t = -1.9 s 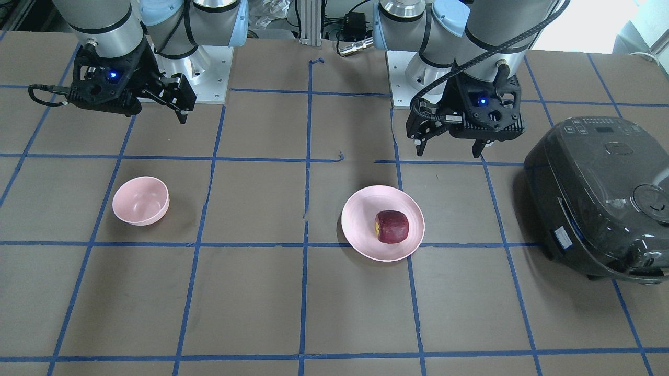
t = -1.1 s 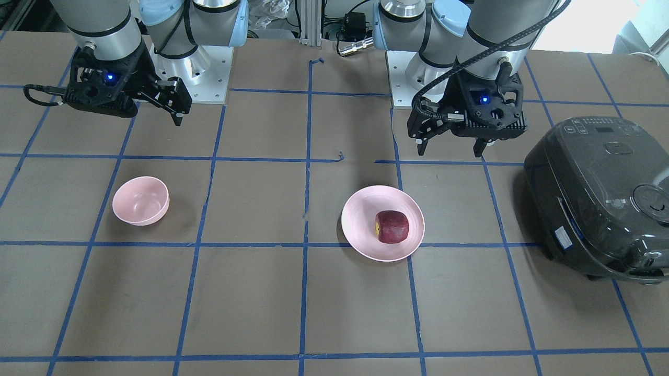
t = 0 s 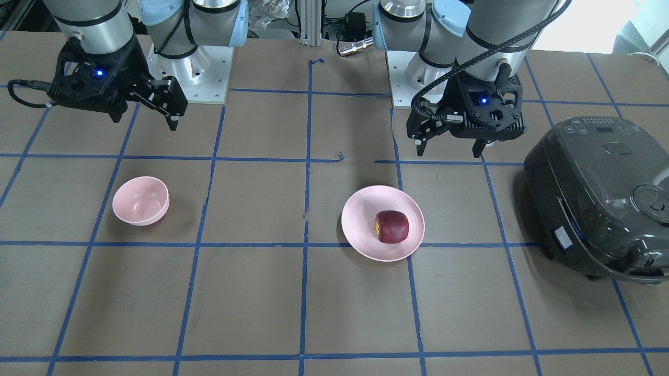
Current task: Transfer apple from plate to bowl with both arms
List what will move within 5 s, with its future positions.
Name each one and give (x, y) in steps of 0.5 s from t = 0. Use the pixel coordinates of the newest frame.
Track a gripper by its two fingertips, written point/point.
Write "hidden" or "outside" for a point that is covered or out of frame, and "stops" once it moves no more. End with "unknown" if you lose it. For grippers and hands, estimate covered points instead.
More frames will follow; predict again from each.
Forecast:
robot's right gripper: (173, 126)/(122, 119) (174, 122)/(123, 116) (183, 124)/(133, 119) (183, 125)/(133, 120) (183, 124)/(133, 119) (183, 124)/(133, 119) (183, 127)/(133, 121) (165, 161)/(115, 157) (114, 204)/(64, 209) (123, 212)/(81, 218) (145, 204)/(109, 210)

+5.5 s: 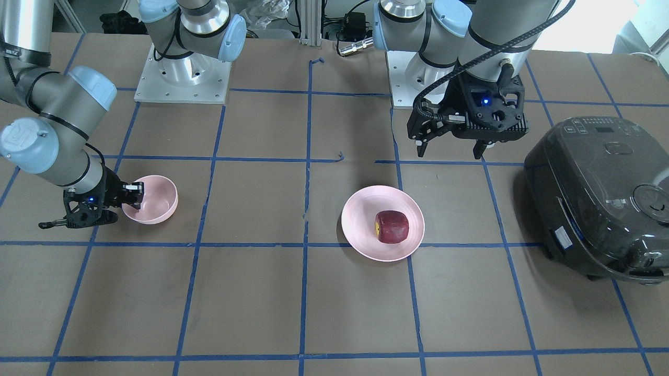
pink bowl: (151, 200) (159, 204) (211, 201) (244, 200) stops
dark red apple: (392, 227) (392, 227) (392, 227) (392, 227) (392, 227) (392, 227) (392, 227) (392, 227) (391, 228) (390, 229) (355, 220)
robot's left gripper: (473, 155)/(422, 154) (473, 156)/(422, 154) (473, 156)/(422, 155) (473, 156)/(422, 155) (473, 156)/(422, 155) (466, 159)/(417, 159) (443, 193)/(399, 191) (416, 216)/(378, 213) (408, 228)/(371, 227) (401, 232)/(373, 232) (400, 229)/(371, 229)
robot's right gripper: (140, 205)/(128, 207) (140, 209)/(138, 209) (195, 207)/(193, 207) (227, 206)/(225, 206) (233, 204)/(225, 205) (228, 200)/(195, 204) (176, 180)/(128, 181) (134, 165)/(81, 163) (127, 155)/(73, 152) (123, 149)/(68, 146) (120, 148)/(64, 145)

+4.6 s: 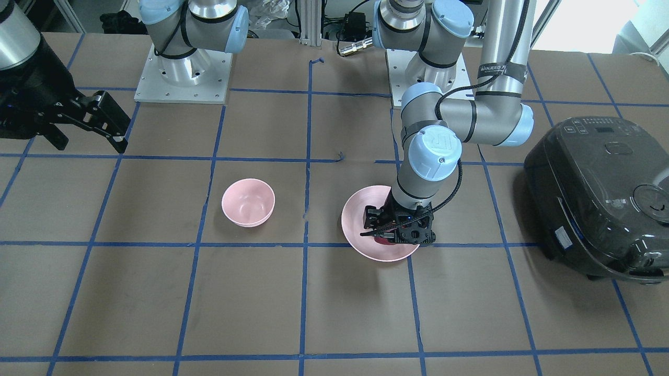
dark red apple: (390, 229) (350, 219) (310, 209) (281, 204) (263, 203) (246, 202) stops
robot's left gripper: (401, 232)/(374, 232) (398, 228)/(368, 228) (339, 214)/(306, 215) (280, 206)/(248, 207) (263, 209)/(233, 210) (260, 205)/(230, 206) (266, 205)/(236, 207) (269, 205)/(232, 207) (285, 212)/(243, 211) (361, 209)/(316, 206) (432, 163)/(383, 160)
robot's right gripper: (123, 149)/(68, 146) (120, 148)/(64, 145) (118, 149)/(62, 146) (117, 150)/(61, 146) (108, 152)/(52, 147) (105, 152)/(49, 148) (101, 152)/(46, 147) (100, 152)/(44, 146) (101, 152)/(45, 146) (103, 151)/(47, 145) (140, 142)/(83, 140)

